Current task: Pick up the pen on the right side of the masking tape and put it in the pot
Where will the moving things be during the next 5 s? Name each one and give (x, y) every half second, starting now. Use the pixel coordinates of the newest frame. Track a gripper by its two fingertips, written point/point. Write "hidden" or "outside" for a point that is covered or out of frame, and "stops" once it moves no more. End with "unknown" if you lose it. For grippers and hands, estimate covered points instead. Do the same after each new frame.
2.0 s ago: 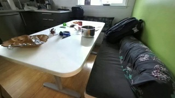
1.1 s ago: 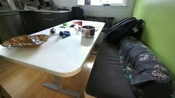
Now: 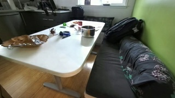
dark pen: (66, 37) (66, 37) (66, 37) (66, 37) (66, 37) (66, 37) (66, 37) (66, 37) (67, 37) (67, 35) (70, 29)
gripper: (56, 16)/(49, 16) (65, 29)/(58, 30) (66, 31)/(59, 31) (65, 37)/(59, 36) (68, 39)/(62, 38) (68, 37)/(62, 36) (68, 37)/(64, 37) (67, 37)/(66, 37) (68, 37)/(67, 37) (68, 35)/(67, 35) (70, 29)/(69, 29)

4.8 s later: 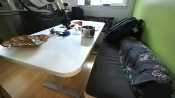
dark pen: (69, 29) (72, 28) (84, 25) (84, 24) (83, 24) (83, 24) (83, 24) (83, 25) (83, 26) stops
gripper: (70, 29)/(68, 29) (72, 27)/(71, 27) (86, 24)/(84, 25) (86, 25)/(84, 25) (85, 22)/(83, 23) (84, 22)/(83, 22) (84, 24)/(82, 25) (85, 24)/(83, 25) (85, 25)/(84, 26) (84, 25)/(83, 26) (84, 26)/(83, 27)

